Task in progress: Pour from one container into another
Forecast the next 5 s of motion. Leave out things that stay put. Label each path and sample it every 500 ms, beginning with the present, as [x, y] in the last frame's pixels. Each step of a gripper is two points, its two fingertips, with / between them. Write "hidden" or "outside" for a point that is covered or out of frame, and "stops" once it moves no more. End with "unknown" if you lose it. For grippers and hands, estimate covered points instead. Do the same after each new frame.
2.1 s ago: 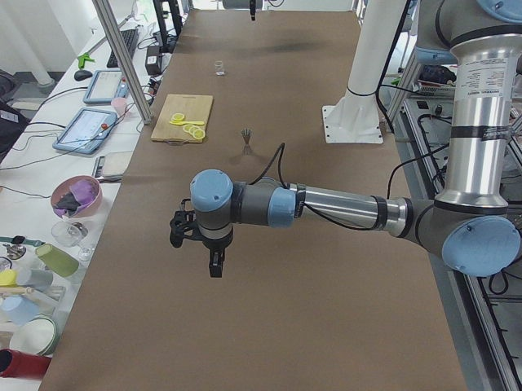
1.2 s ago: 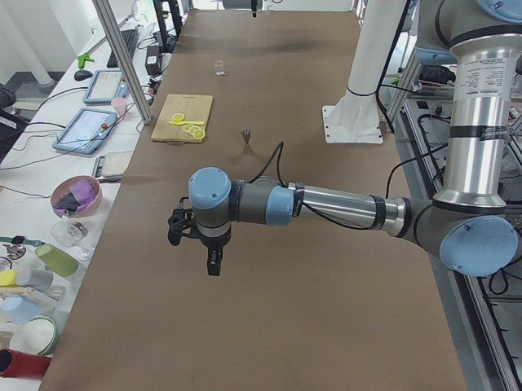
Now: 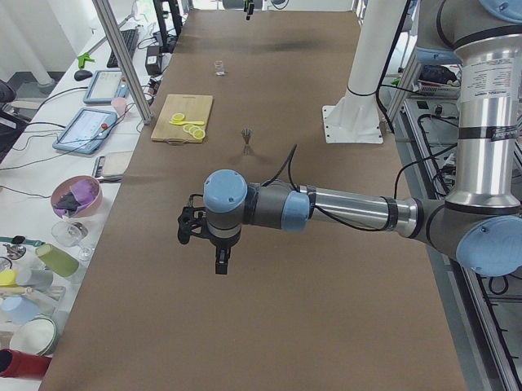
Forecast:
robot's left gripper: [223, 266]/[226, 236] [219, 251]/[223, 222] [205, 235]/[215, 207] [197, 225]/[214, 202] [194, 209]/[215, 191] [211, 183]/[229, 169] [237, 167]/[253, 153] [248, 168]/[260, 152] [256, 173]/[266, 154] [256, 162]/[265, 145] [254, 152]/[263, 137]
robot's right gripper: [246, 23]/[243, 15] [240, 30]/[236, 22] [238, 36]/[233, 29] [232, 42]/[229, 36] [235, 45]/[234, 41] [239, 46]/[238, 43] [241, 47]/[240, 43] [246, 49]/[244, 45] [247, 49]/[246, 45] [251, 49]/[247, 43] [256, 48]/[250, 40]

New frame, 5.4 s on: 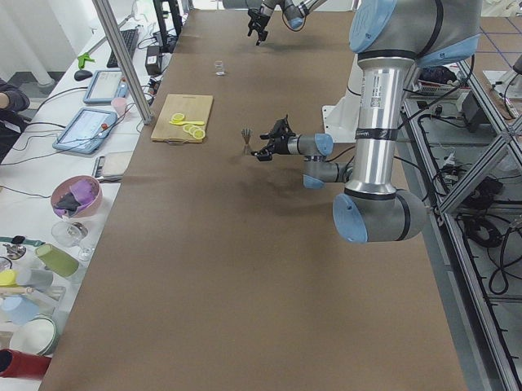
robot's left gripper: [251, 153]/[260, 138] [250, 152]/[258, 138] [249, 150]/[257, 136] [248, 150]/[256, 136] [246, 150]/[254, 136] [244, 149]/[251, 135] [241, 150]/[248, 137] [240, 149]/[247, 137] stops
robot's right gripper: [256, 46]/[249, 38] [248, 41]/[243, 34] [239, 33]/[236, 27] [235, 32]/[232, 25] [232, 33]/[228, 26] [230, 32]/[226, 24] [226, 29]/[220, 19] [227, 28]/[221, 17] [232, 35]/[225, 24] [230, 38]/[226, 28] [236, 37]/[232, 30]

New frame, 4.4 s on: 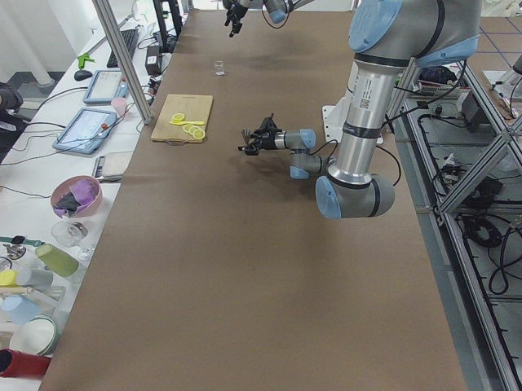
steel jigger: [246, 141] [246, 141] [246, 141] [246, 141] [246, 141] [246, 141] [246, 140] [246, 137] [245, 127] [247, 119] [250, 112]
robot's left gripper: [238, 148]/[244, 138] [239, 148]/[244, 138] [239, 148]/[244, 138] [240, 148]/[245, 139] [242, 147]/[246, 139] [242, 146]/[246, 139] [242, 144]/[244, 141] [241, 141]/[243, 138] [241, 131]/[243, 129] [240, 123]/[243, 121] [243, 117]/[246, 115]
robot's right gripper: [230, 38]/[226, 28] [235, 37]/[231, 29] [238, 39]/[235, 34] [235, 43]/[233, 40] [234, 43]/[233, 42] [235, 54]/[231, 49] [236, 59]/[231, 52] [231, 53]/[228, 47] [230, 59]/[226, 53] [231, 65]/[227, 59] [228, 67]/[225, 61]

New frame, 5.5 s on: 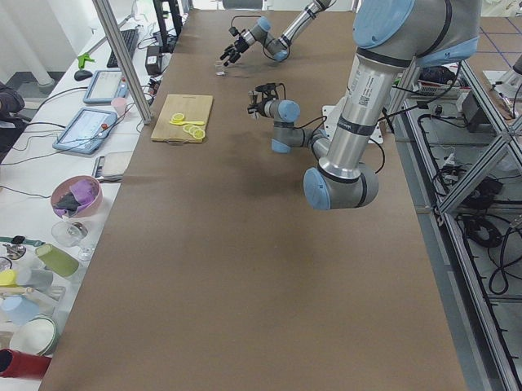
small clear glass cup: [219, 68] [219, 68] [219, 68] [219, 68] [217, 65] [216, 64] [218, 63] [220, 63] [225, 62] [231, 61] [237, 60]
robot's right gripper: [224, 67]/[220, 61] [222, 69]/[218, 63] [221, 71]/[218, 65] [220, 71]/[218, 68] [218, 70]/[216, 66] [216, 66]/[214, 63] [217, 69]/[215, 65] [220, 70]/[218, 65] [225, 66]/[222, 61] [232, 64]/[230, 57] [240, 64]/[237, 57]

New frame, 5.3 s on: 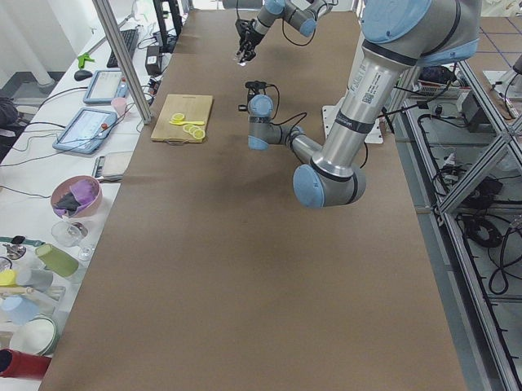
steel jigger: [251, 108] [251, 108] [250, 108] [250, 105] [251, 102] [254, 101] [257, 100] [260, 99] [259, 99] [259, 96] [258, 94]
small clear glass cup: [240, 59] [244, 61] [249, 62] [253, 64] [257, 66] [259, 67] stops
robot's left gripper: [249, 109]/[253, 109] [250, 110]/[254, 110] [249, 110]/[253, 110] [247, 108]/[251, 108] [247, 104]/[251, 104] [250, 103]/[254, 103] [257, 99]/[261, 99] [257, 100]/[261, 100] [256, 100]/[260, 100] stops
robot's right gripper: [240, 64]/[238, 57] [243, 61]/[240, 54] [249, 66]/[246, 59] [257, 73]/[253, 64] [258, 73]/[253, 65] [259, 75]/[254, 66] [261, 78]/[256, 70] [264, 76]/[258, 68] stops

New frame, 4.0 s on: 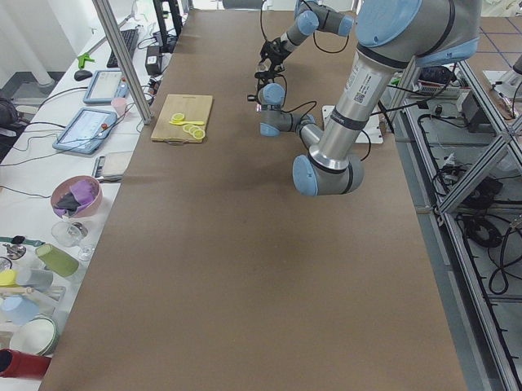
steel jigger: [259, 99] [259, 96] [258, 94] [258, 93] [258, 92] [258, 91] [257, 92] [256, 93] [253, 101] [251, 112] [249, 128]
small clear glass cup: [263, 68] [262, 67] [261, 66] [261, 65] [260, 64] [258, 64] [253, 62] [248, 61] [237, 63] [230, 64] [229, 62]
robot's left gripper: [256, 100]/[260, 100] [255, 98]/[259, 98] [255, 96]/[259, 96] [254, 93]/[258, 93] [255, 92]/[259, 93] [255, 92]/[259, 93] [255, 93]/[259, 93] [253, 93]/[257, 94] [249, 100]/[253, 101] [247, 113]/[252, 113] [247, 128]/[251, 128]
robot's right gripper: [264, 75]/[259, 67] [263, 74]/[258, 66] [263, 74]/[257, 66] [263, 74]/[258, 66] [263, 73]/[257, 65] [261, 72]/[256, 63] [257, 70]/[252, 61] [248, 67]/[244, 59] [237, 70]/[234, 63] [228, 70]/[226, 64] [229, 68]/[227, 63]

